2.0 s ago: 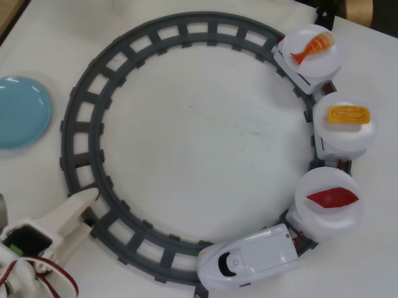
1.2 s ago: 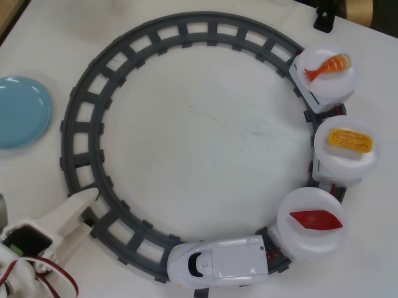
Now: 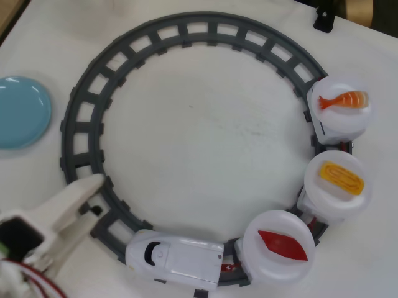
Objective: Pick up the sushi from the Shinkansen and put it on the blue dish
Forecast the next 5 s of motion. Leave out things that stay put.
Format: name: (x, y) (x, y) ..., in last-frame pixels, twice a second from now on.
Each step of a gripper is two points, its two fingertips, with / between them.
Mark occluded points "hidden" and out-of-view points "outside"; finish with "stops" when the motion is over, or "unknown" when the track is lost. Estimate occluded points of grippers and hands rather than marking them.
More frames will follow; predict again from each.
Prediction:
red tuna sushi: (282, 246) (266, 253) (249, 259) (231, 263) (213, 265) (201, 265) (185, 263) (166, 258) (147, 248) (130, 236) (126, 227)
yellow egg sushi: (341, 179) (335, 194) (325, 208) (314, 220) (302, 232) (292, 238) (279, 245) (263, 252) (245, 257) (225, 260) (206, 260)
orange shrimp sushi: (345, 101) (348, 117) (351, 133) (350, 149) (347, 164) (343, 174) (338, 186) (331, 200) (321, 214) (309, 226) (296, 237)
white toy Shinkansen locomotive: (175, 259) (158, 255) (142, 247) (127, 237) (113, 226) (105, 218) (97, 207) (89, 193) (83, 179) (79, 163) (78, 147)
white train car with round plate: (277, 247) (261, 254) (244, 259) (227, 262) (208, 262) (196, 261) (181, 258) (164, 253) (147, 246) (131, 238) (117, 227)
white train car with round plate: (336, 186) (329, 200) (320, 214) (308, 225) (296, 235) (286, 241) (274, 248) (258, 255) (240, 259) (221, 261) (203, 261)
white train car with round plate: (341, 109) (344, 123) (346, 138) (345, 153) (343, 168) (339, 178) (334, 190) (327, 203) (317, 216) (305, 228) (292, 238)
white robot gripper: (103, 178)/(99, 210) (197, 181)/(176, 214) (239, 247)/(219, 268) (237, 255)/(220, 278) (225, 251)/(207, 277) (213, 250)/(197, 276) (187, 249)/(177, 275) (158, 246)/(156, 270) (142, 239)/(144, 259) (123, 228)/(126, 247) (115, 219)/(118, 237)

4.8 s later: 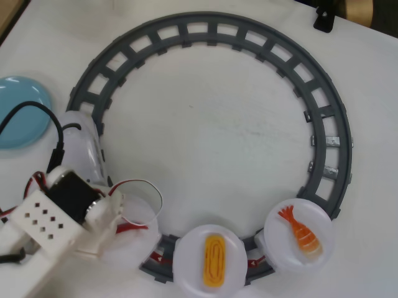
red tuna sushi: (123, 233) (131, 218) (83, 158) (16, 111) (1, 101) (0, 99) (8, 99) (8, 100) (4, 102) stops
yellow egg sushi: (214, 261) (195, 259) (176, 255) (158, 250) (141, 241) (124, 231) (109, 218) (97, 204) (86, 189) (79, 173) (74, 157)
orange shrimp sushi: (302, 233) (287, 243) (270, 251) (252, 257) (232, 260) (212, 262) (192, 261) (172, 257) (154, 250) (137, 241) (122, 230)
white toy Shinkansen locomotive: (78, 153) (77, 138) (77, 122) (79, 108) (84, 95) (90, 82) (98, 70) (109, 60) (119, 50) (132, 42) (145, 34)
white train car with round plate: (123, 232) (109, 220) (97, 206) (87, 192) (81, 177) (75, 161) (73, 143) (73, 127) (74, 111) (79, 98) (86, 84)
white train car with round plate: (210, 261) (192, 260) (173, 256) (155, 250) (139, 242) (123, 233) (110, 221) (98, 207) (88, 192) (80, 176) (75, 160)
white train car with round plate: (298, 235) (283, 243) (267, 251) (249, 257) (230, 260) (211, 261) (191, 260) (173, 257) (155, 251) (139, 243) (123, 233)
white robot gripper: (113, 225)/(115, 243) (119, 210)/(122, 228) (65, 154)/(71, 171) outside outside outside outside outside outside (15, 91)/(21, 109) (14, 104)/(19, 126)

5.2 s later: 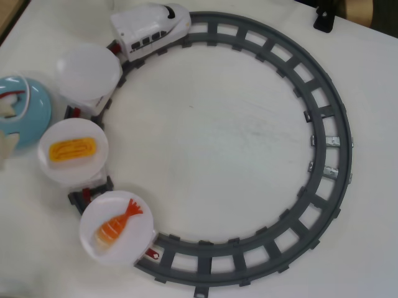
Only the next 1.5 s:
yellow egg sushi: (72, 150) (71, 134) (71, 117) (72, 107)
orange shrimp sushi: (116, 225) (104, 212) (93, 198) (87, 189)
white toy Shinkansen locomotive: (150, 31) (165, 26) (180, 22) (190, 20)
white train car with round plate: (89, 78) (98, 65) (107, 54) (113, 48)
white train car with round plate: (73, 153) (72, 138) (73, 122) (73, 112)
white train car with round plate: (118, 228) (106, 216) (96, 203) (91, 194)
white robot gripper: (14, 112)/(18, 137) (38, 137)/(40, 154) (50, 155)/(53, 169) (57, 164)/(60, 178)

